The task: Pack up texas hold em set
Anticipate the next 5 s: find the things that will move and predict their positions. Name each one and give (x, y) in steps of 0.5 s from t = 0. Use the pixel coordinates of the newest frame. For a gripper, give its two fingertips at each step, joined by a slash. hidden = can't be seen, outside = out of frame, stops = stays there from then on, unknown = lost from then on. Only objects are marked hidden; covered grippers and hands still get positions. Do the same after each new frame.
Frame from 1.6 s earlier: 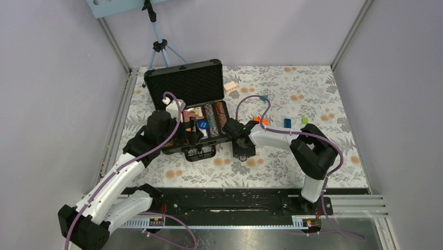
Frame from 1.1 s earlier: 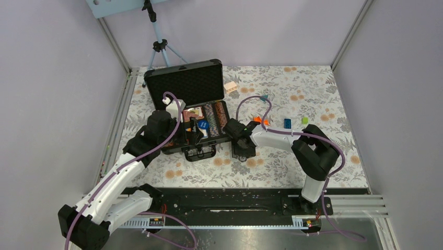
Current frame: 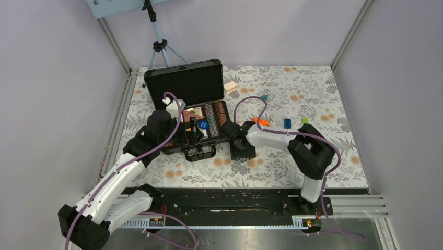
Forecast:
black and white poker chip: (242, 158) (242, 158) (242, 158) (245, 157) (269, 148) (277, 146) (280, 146) (280, 146) (279, 146) stops
robot's right gripper: (238, 159)/(249, 158) (237, 158)/(247, 157) (238, 158)/(246, 158) (239, 158)/(246, 157) (238, 153)/(245, 152) (247, 141)/(256, 141) (275, 144)/(289, 148) (277, 142)/(287, 146) (277, 142)/(284, 144) (275, 141)/(283, 143) (272, 139)/(280, 141)

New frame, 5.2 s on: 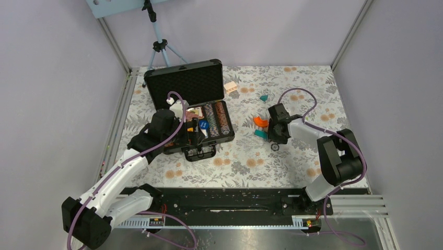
black and white poker chip: (275, 147) (270, 157) (269, 162) (269, 163) (267, 163) (263, 161) (261, 158) stops
robot's right gripper: (270, 141)/(277, 142) (263, 151)/(271, 152) (264, 160)/(276, 162) (263, 162)/(272, 164) (263, 163)/(271, 164) (259, 161)/(267, 162) (253, 158)/(261, 159) (247, 147)/(255, 148) (258, 153)/(271, 155) (259, 153)/(270, 155) (259, 154)/(267, 155)

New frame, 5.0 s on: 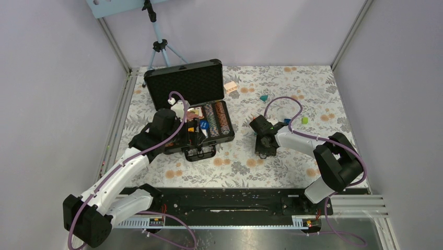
black and white poker chip: (263, 155) (260, 154) (253, 146) (219, 120) (218, 123) (216, 125) (216, 125) (216, 126) hidden hidden hidden
robot's right gripper: (259, 154)/(267, 155) (257, 154)/(264, 155) (247, 142)/(254, 143) (216, 119)/(223, 119) (212, 123)/(220, 123) (211, 124)/(221, 123) (211, 125)/(220, 124) (214, 124)/(217, 124) (221, 121)/(223, 120) stops

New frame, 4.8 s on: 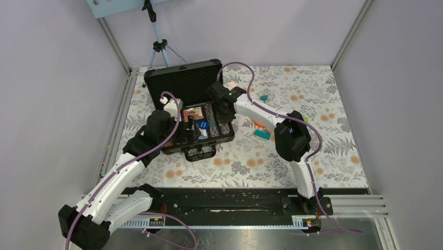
robot's right gripper: (222, 122)/(224, 122) (221, 122)/(221, 122) (234, 108)/(234, 108) (229, 123)/(229, 123) (227, 129)/(227, 129) (228, 128)/(228, 128) (227, 129)/(227, 129) stops

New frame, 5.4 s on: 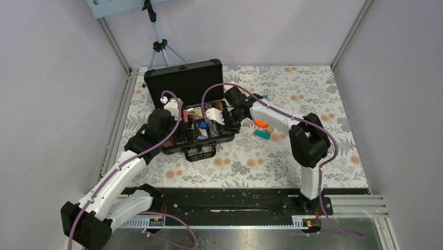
black poker case: (189, 109) (189, 109) (189, 109) (189, 110) (189, 112) (193, 122) (195, 127) stops
robot's left gripper: (180, 130)/(199, 132) (175, 127)/(195, 129) (156, 121)/(177, 120) (157, 126)/(178, 124) (158, 130)/(179, 128) (157, 131)/(178, 129) (155, 132)/(176, 129) (160, 136)/(180, 132) (169, 139)/(187, 134) (173, 138)/(190, 133) (169, 129)/(185, 125)
robot's right gripper: (227, 134)/(225, 127) (215, 116)/(217, 104) (195, 52)/(208, 46) (205, 55)/(217, 54) (208, 59)/(217, 58) (211, 80)/(219, 79) (222, 97)/(231, 95) (238, 113)/(256, 110) (231, 136)/(244, 135) (214, 148)/(223, 148) (209, 150)/(212, 150)

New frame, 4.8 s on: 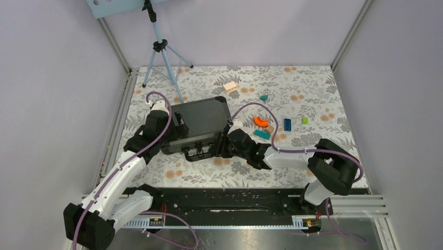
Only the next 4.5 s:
robot's right gripper: (209, 150)/(215, 150) (205, 152)/(207, 152) (205, 150)/(207, 150) (202, 155)/(203, 155) (200, 154)/(201, 154) (198, 149)/(200, 149) (192, 136)/(194, 136) (199, 157)/(200, 157) (200, 164)/(200, 164) (199, 159)/(199, 159)

